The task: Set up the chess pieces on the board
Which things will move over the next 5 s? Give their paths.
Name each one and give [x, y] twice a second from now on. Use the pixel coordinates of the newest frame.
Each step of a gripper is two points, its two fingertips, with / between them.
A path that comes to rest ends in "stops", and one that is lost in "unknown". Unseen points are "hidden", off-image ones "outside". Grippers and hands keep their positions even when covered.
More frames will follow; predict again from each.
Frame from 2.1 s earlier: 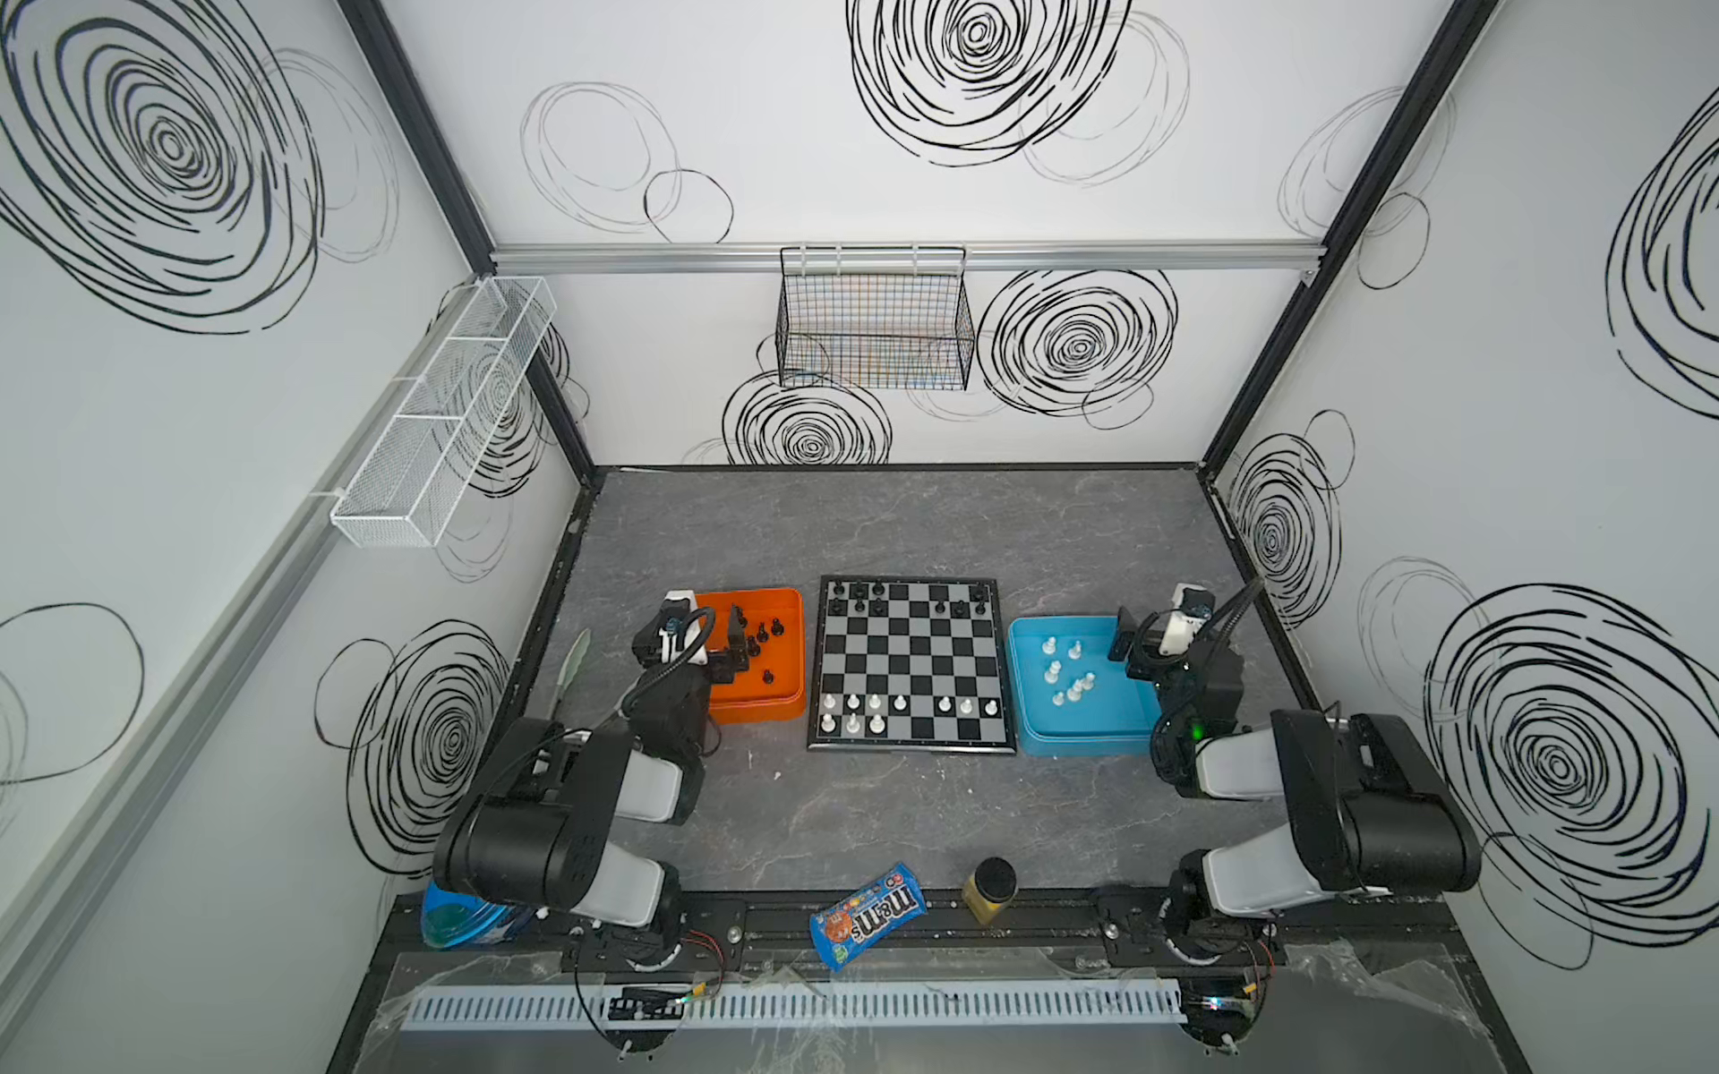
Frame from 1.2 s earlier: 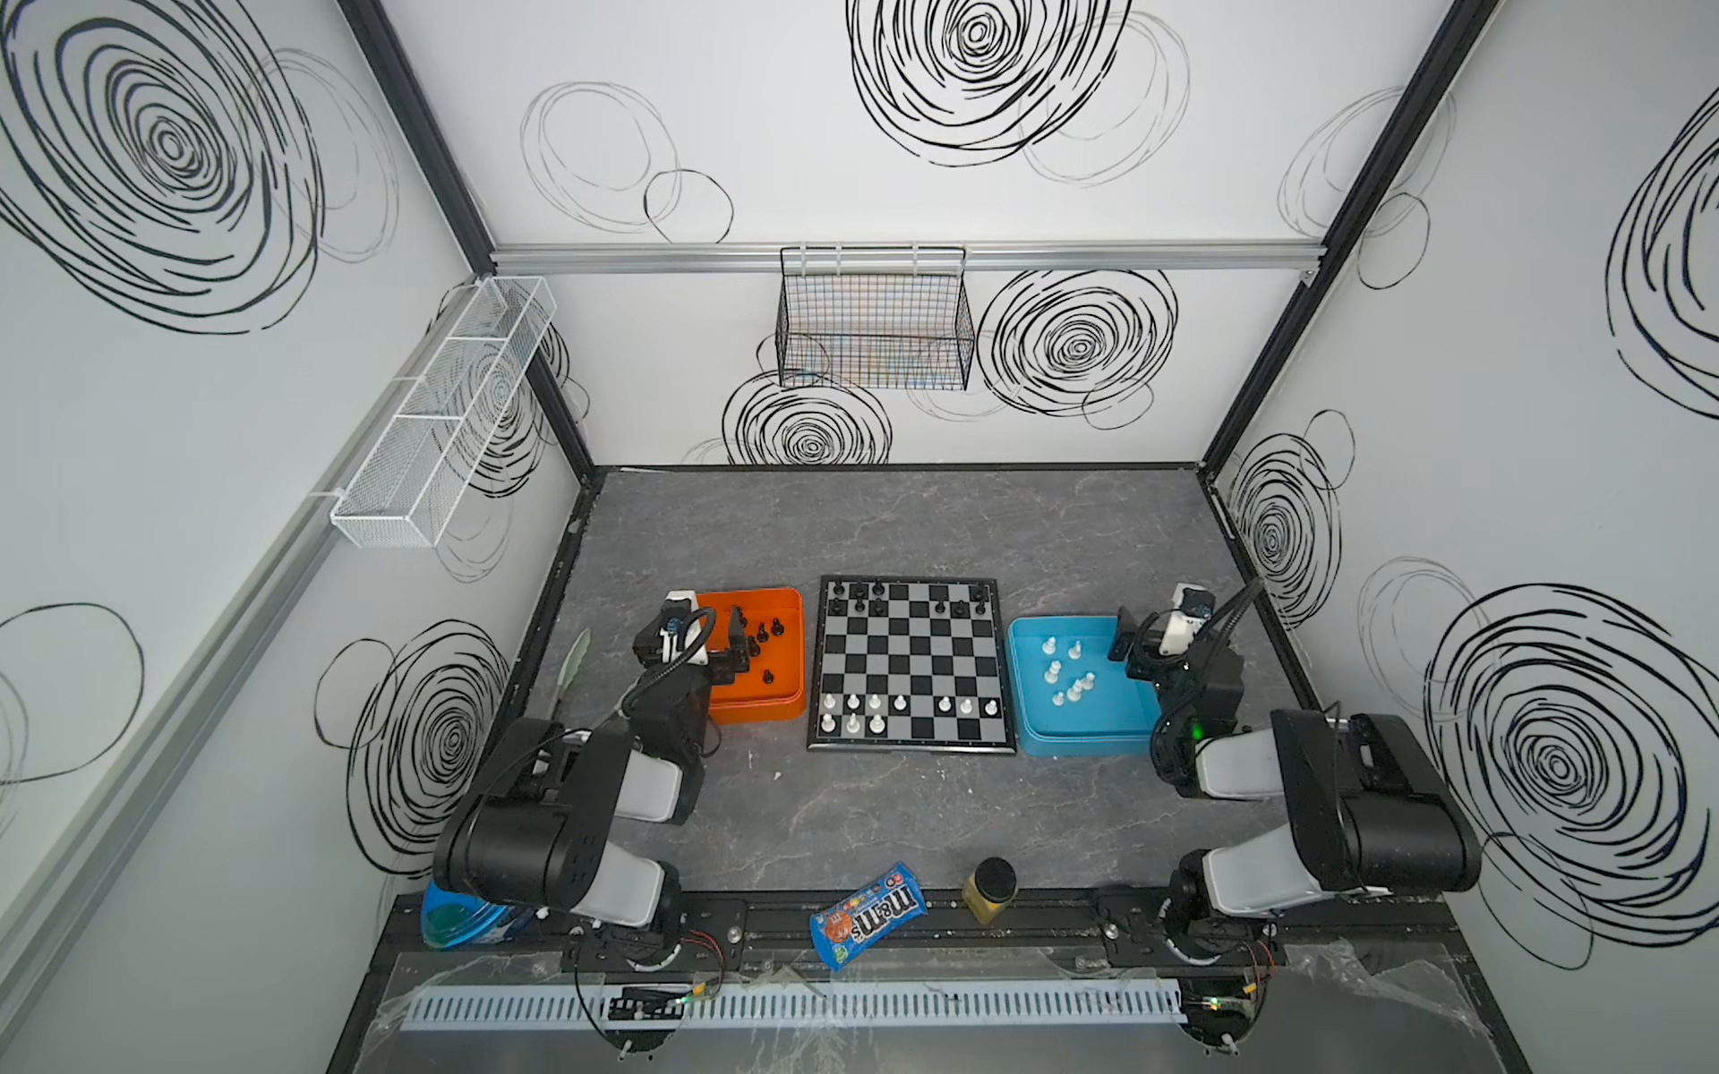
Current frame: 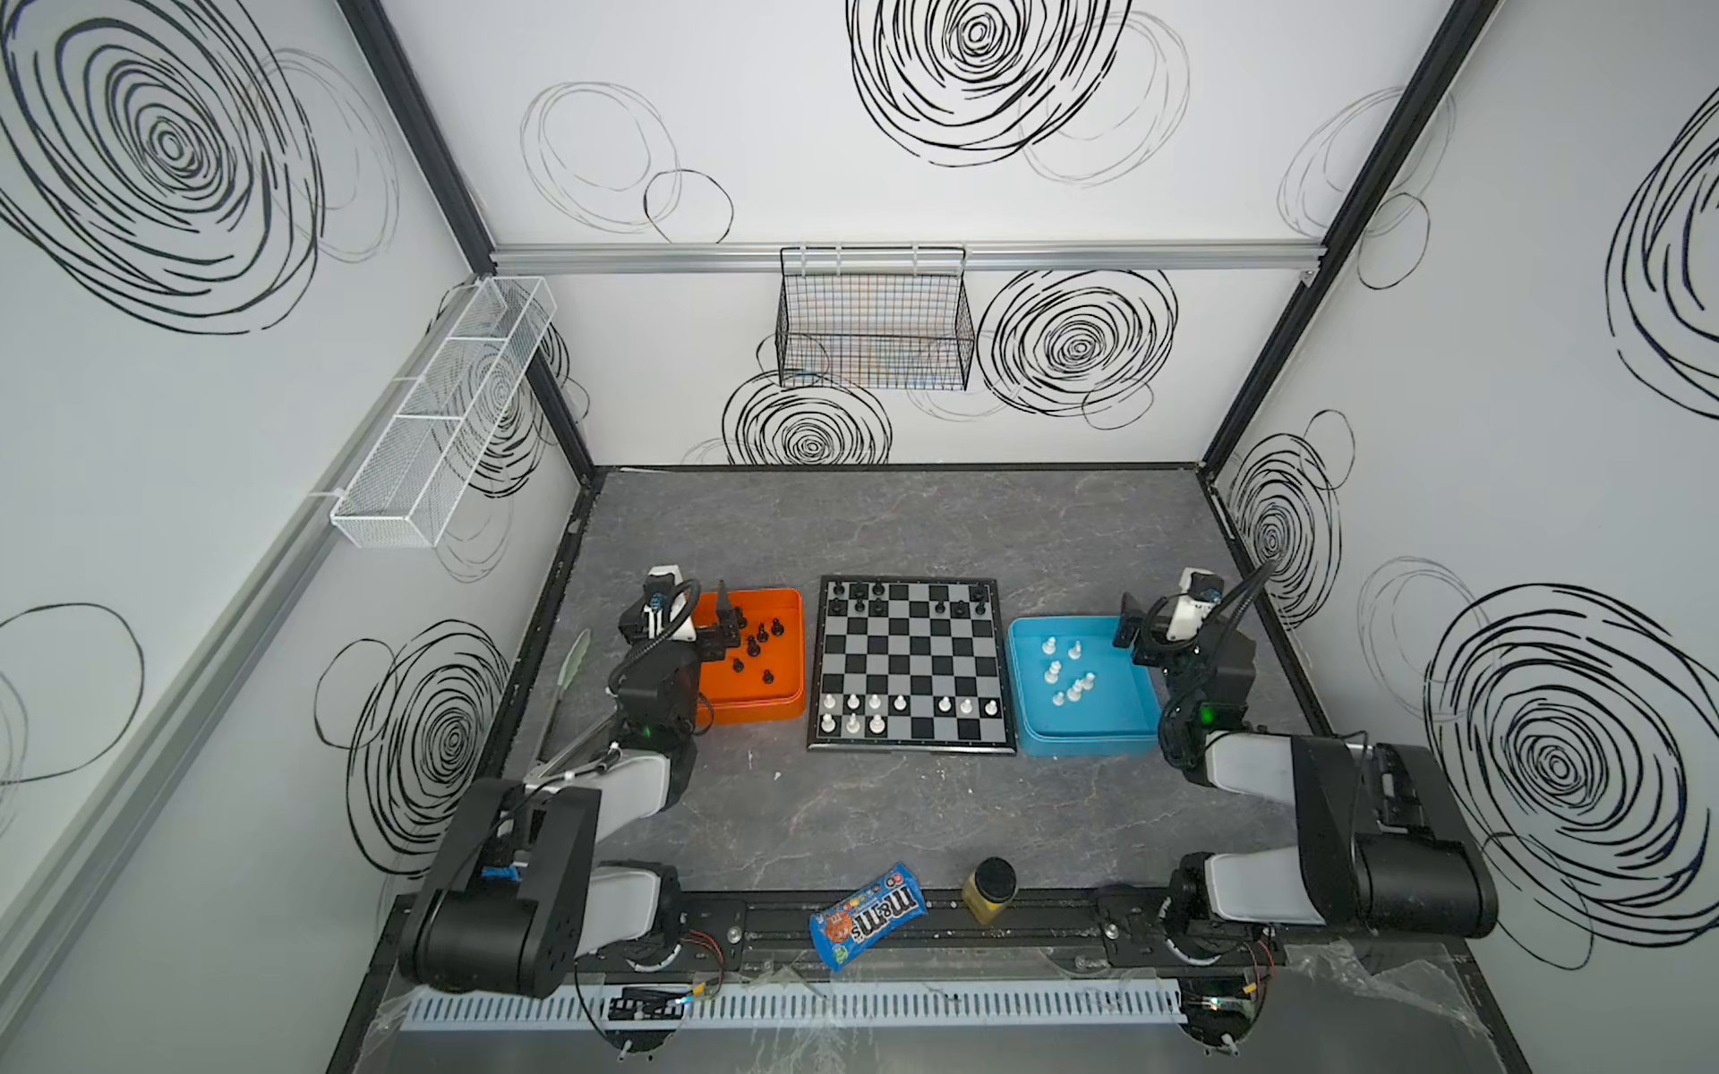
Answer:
robot's left gripper: [653, 590]/[720, 584] [619, 519]/[693, 510] [647, 528]/[717, 521] [704, 551]/[769, 552] [745, 554]/[810, 565] [747, 560]/[812, 572] stops
robot's right gripper: [1123, 596]/[1189, 602] [1138, 536]/[1204, 547] [1098, 575]/[1162, 586] [1066, 613]/[1128, 615] [1049, 638]/[1107, 637] [1040, 635]/[1095, 632] [1034, 648]/[1078, 643] [1033, 663]/[1064, 659] stops

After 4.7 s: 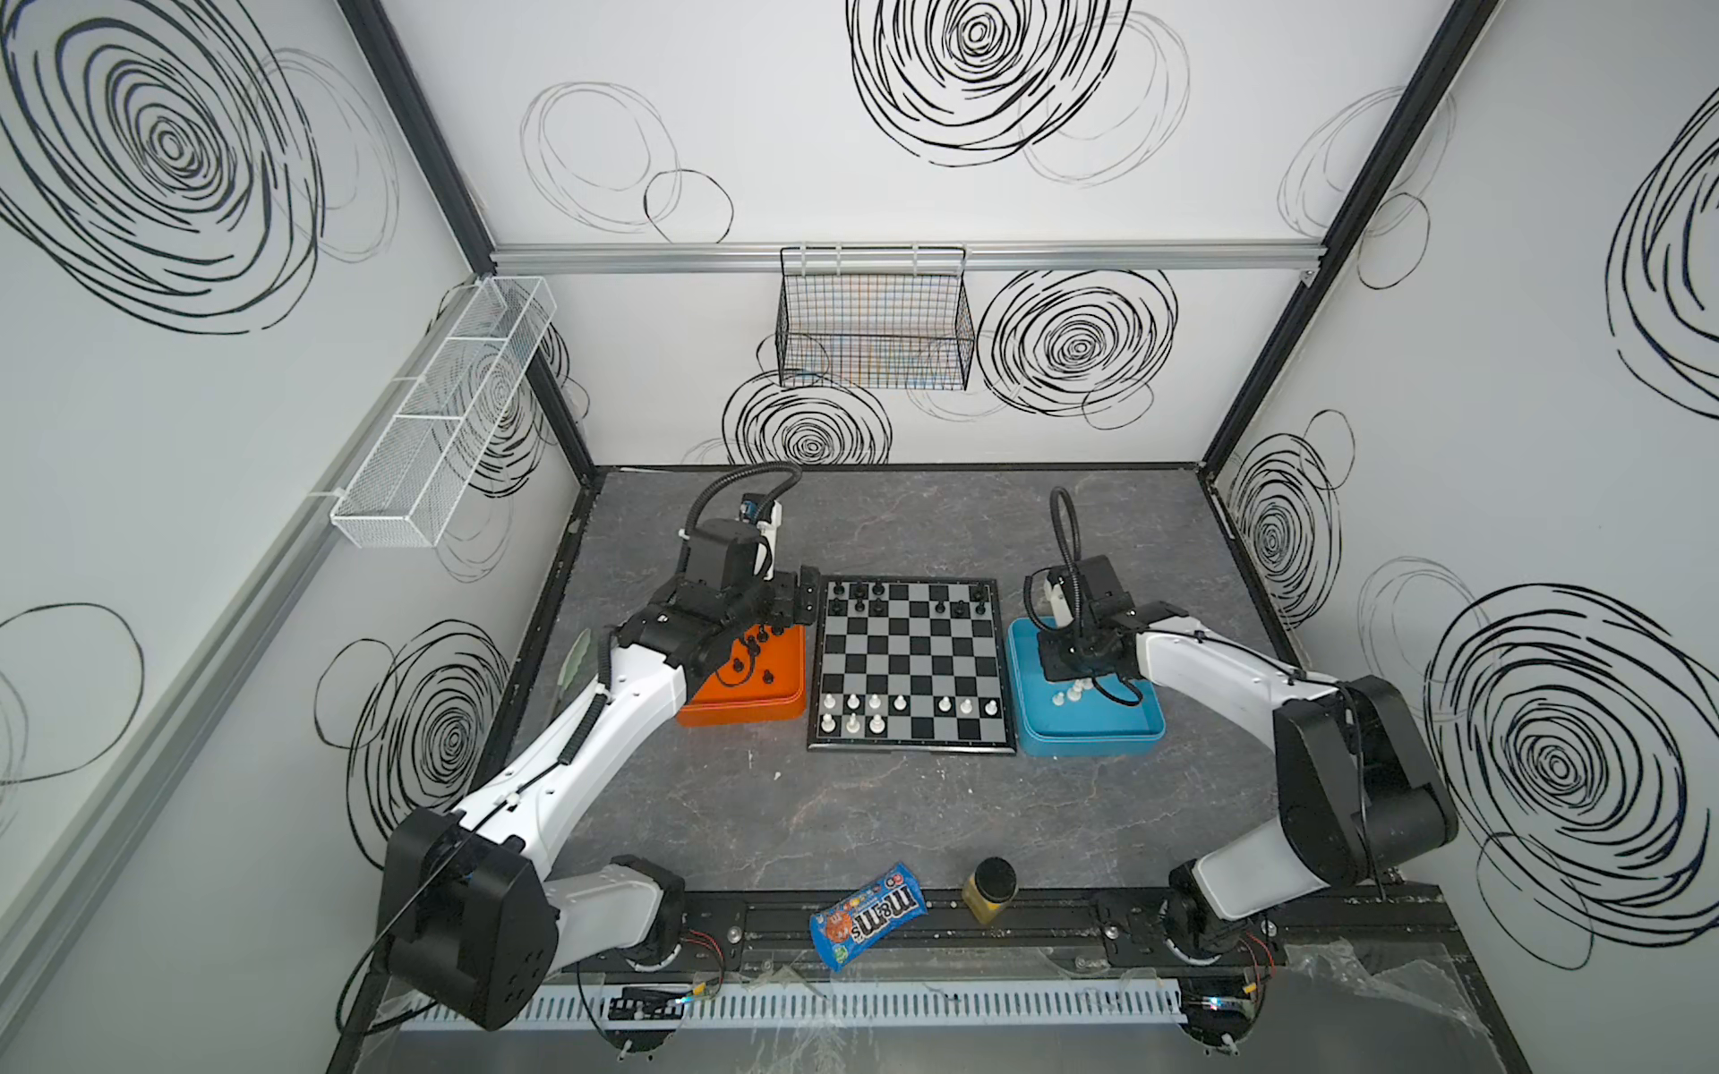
robot's left gripper: [752, 569]/[818, 578] [752, 574]/[817, 582] [752, 574]/[817, 582] [752, 574]/[817, 581] [752, 574]/[817, 581] [752, 574]/[817, 581] [747, 573]/[812, 579] [710, 572]/[776, 571] stops
robot's right gripper: [1035, 659]/[1054, 657] [1035, 659]/[1053, 658] [1034, 662]/[1051, 661] [1037, 666]/[1050, 665] [1042, 666]/[1051, 665] [1042, 643]/[1050, 643] [985, 637]/[993, 635] [920, 688]/[927, 685] [911, 711]/[918, 707] stops

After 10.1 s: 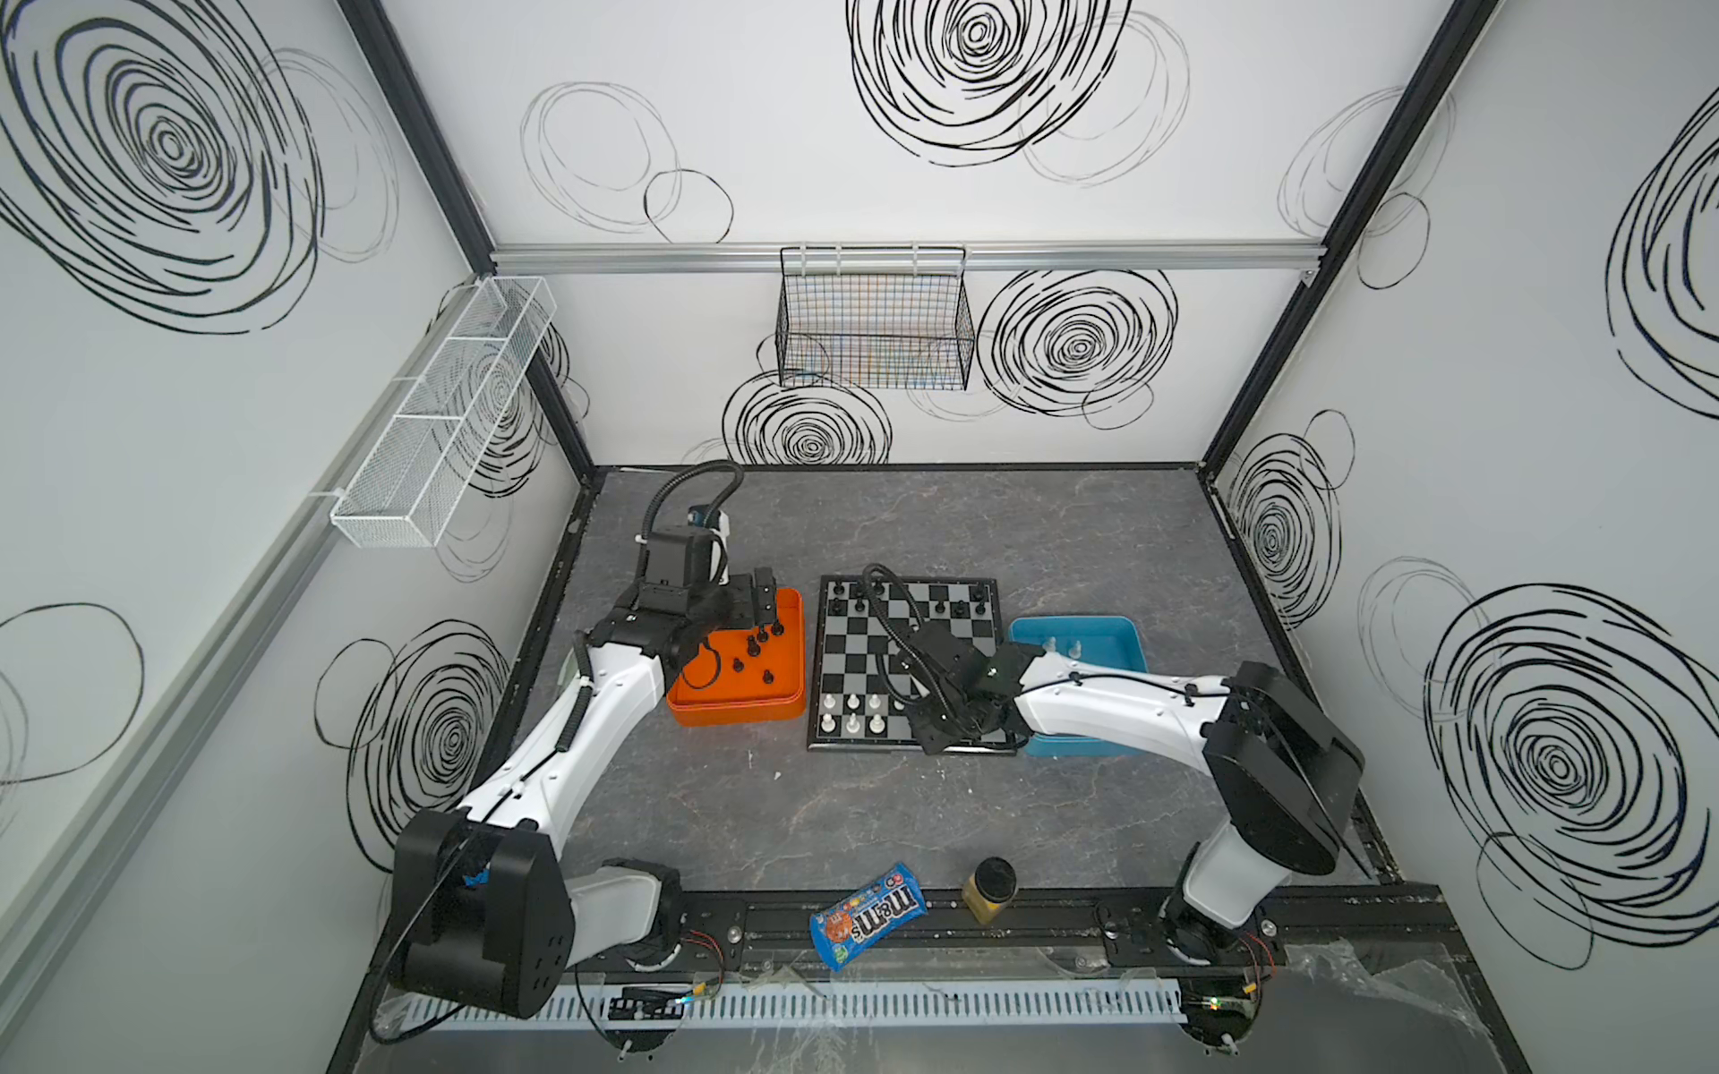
robot's left gripper: [710, 590]/[774, 585] [711, 590]/[774, 585] [711, 590]/[774, 585] [711, 590]/[774, 585] [711, 591]/[774, 585] [711, 591]/[774, 585] [695, 587]/[758, 573] [686, 619]/[750, 598] [721, 645]/[771, 631] [727, 642]/[764, 633] [735, 643]/[761, 637]
robot's right gripper: [905, 728]/[915, 723] [905, 729]/[914, 724] [905, 728]/[915, 723] [904, 727]/[914, 722] [902, 729]/[916, 722] [895, 728]/[918, 717] [882, 669]/[937, 647] [992, 553]/[1054, 552] [1017, 568]/[1076, 568] [1023, 582]/[1081, 584] [1027, 588]/[1085, 591]

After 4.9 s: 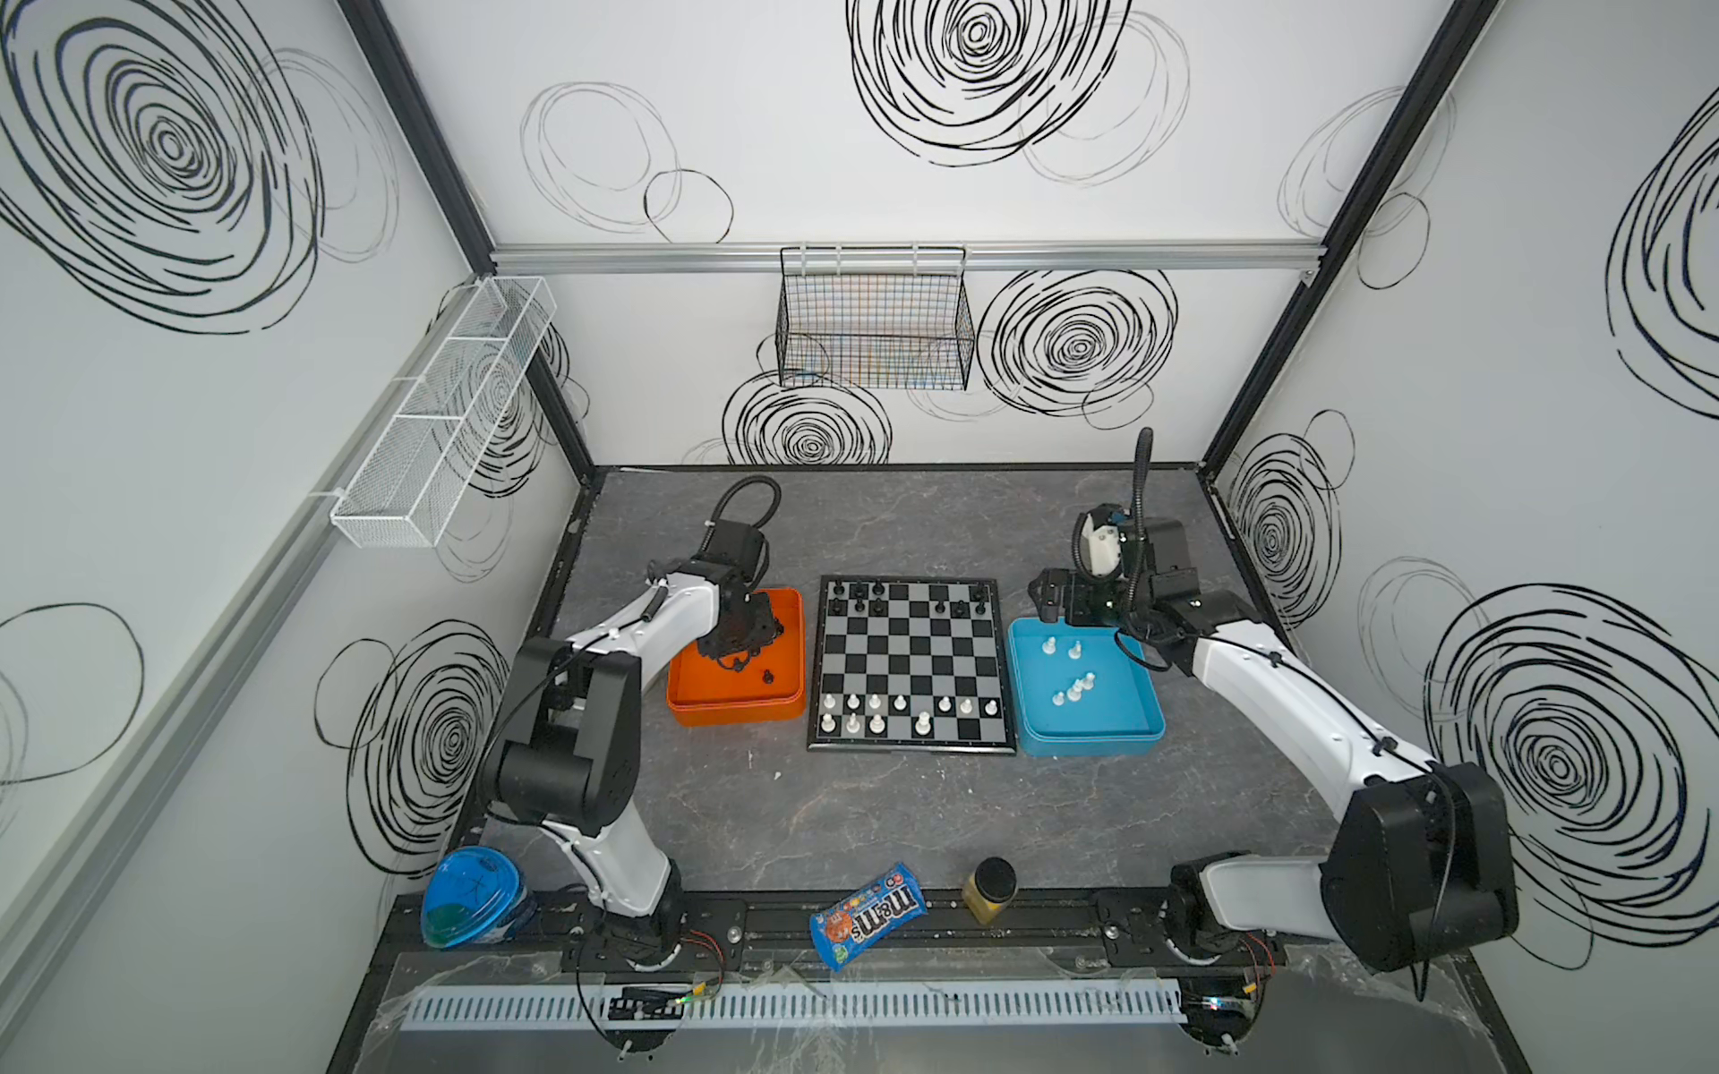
black chess piece: [752, 647] [752, 647] [752, 647] [752, 647] [752, 647] hidden hidden hidden hidden hidden [897, 591]
robot's left gripper: [733, 644]/[761, 636] [740, 642]/[763, 637] [742, 644]/[760, 640] [745, 640]/[758, 637] [751, 636]/[759, 635] [752, 637]/[761, 636] [773, 584]/[784, 583] [870, 555]/[879, 556] [896, 560]/[906, 562] [898, 576]/[907, 578] [899, 574]/[909, 576]

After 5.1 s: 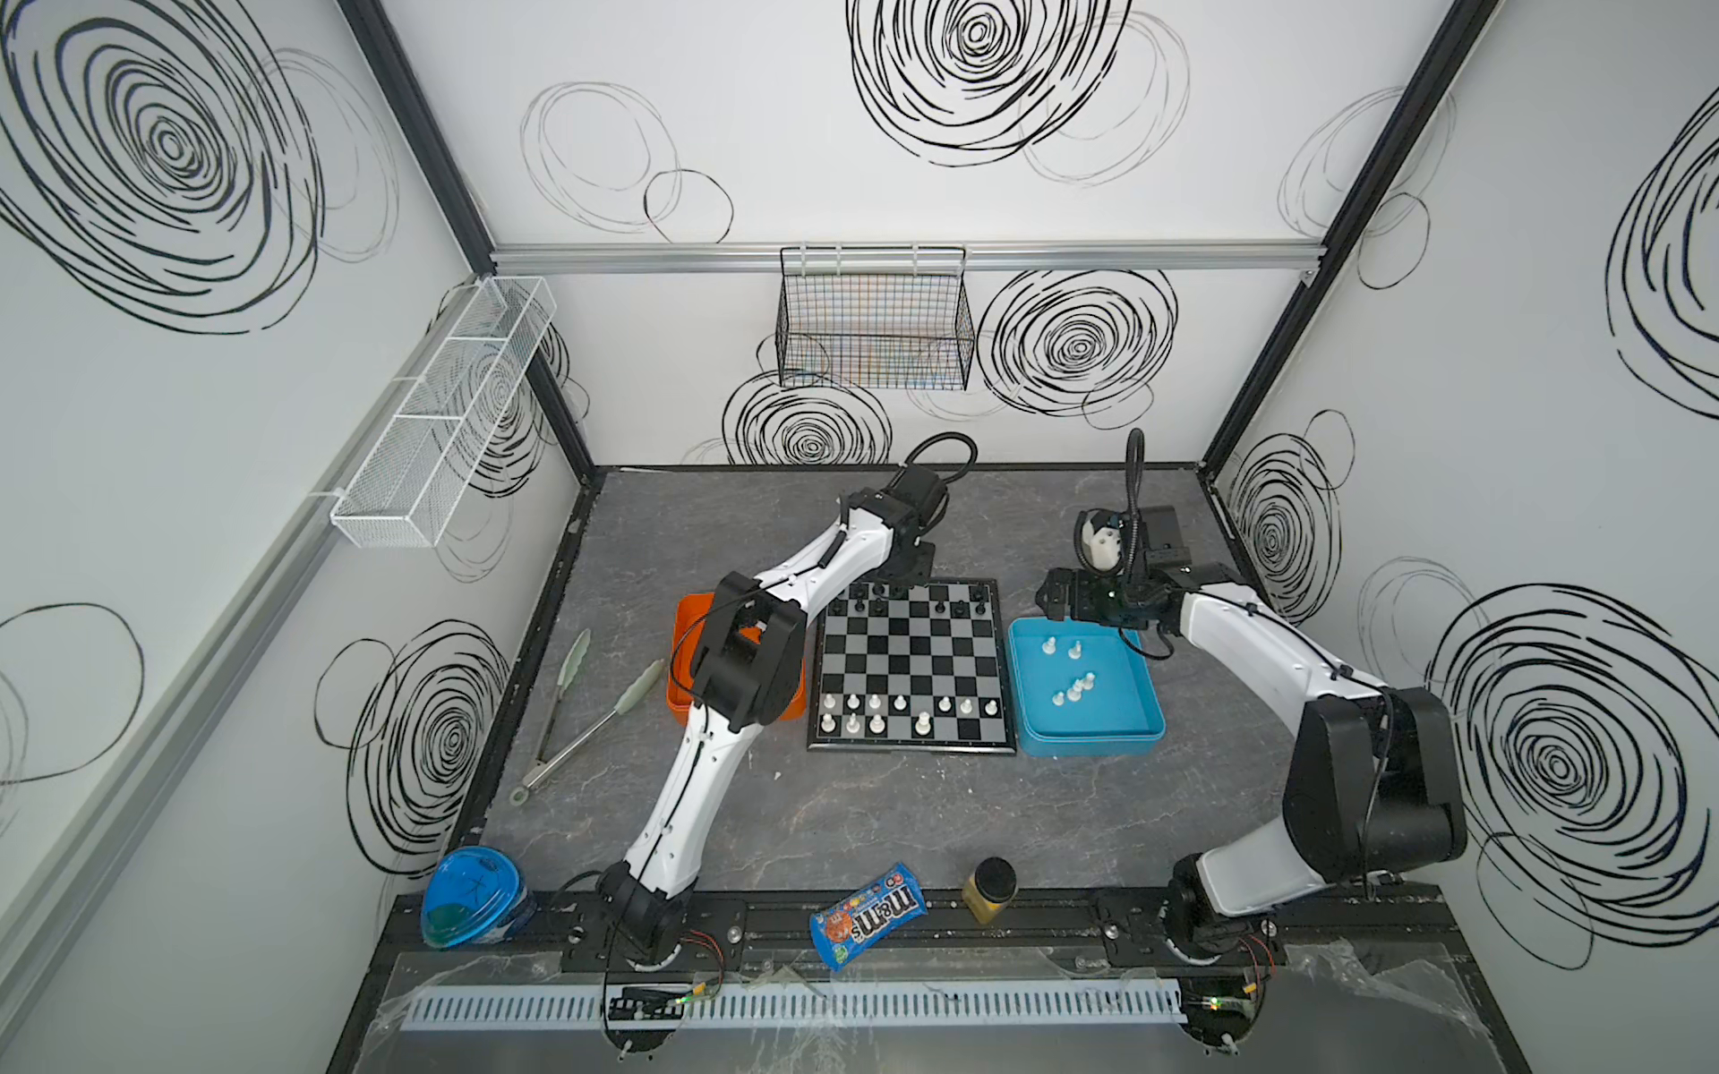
robot's left gripper: [899, 576]/[909, 577] [896, 578]/[911, 581] [897, 564]/[919, 568] [857, 520]/[920, 528] [741, 538]/[806, 533] [748, 565]/[810, 559] [751, 570]/[812, 564] stops
robot's right gripper: [1034, 594]/[1089, 603] [1034, 595]/[1090, 603] [1035, 596]/[1090, 604] [1045, 586]/[1103, 597] [1057, 631]/[1106, 639] [1058, 666]/[1087, 670] [1054, 673]/[1074, 675] [1055, 679]/[1075, 682] [1060, 684]/[1071, 685] [1059, 675]/[1066, 675] [1008, 616]/[1015, 616]

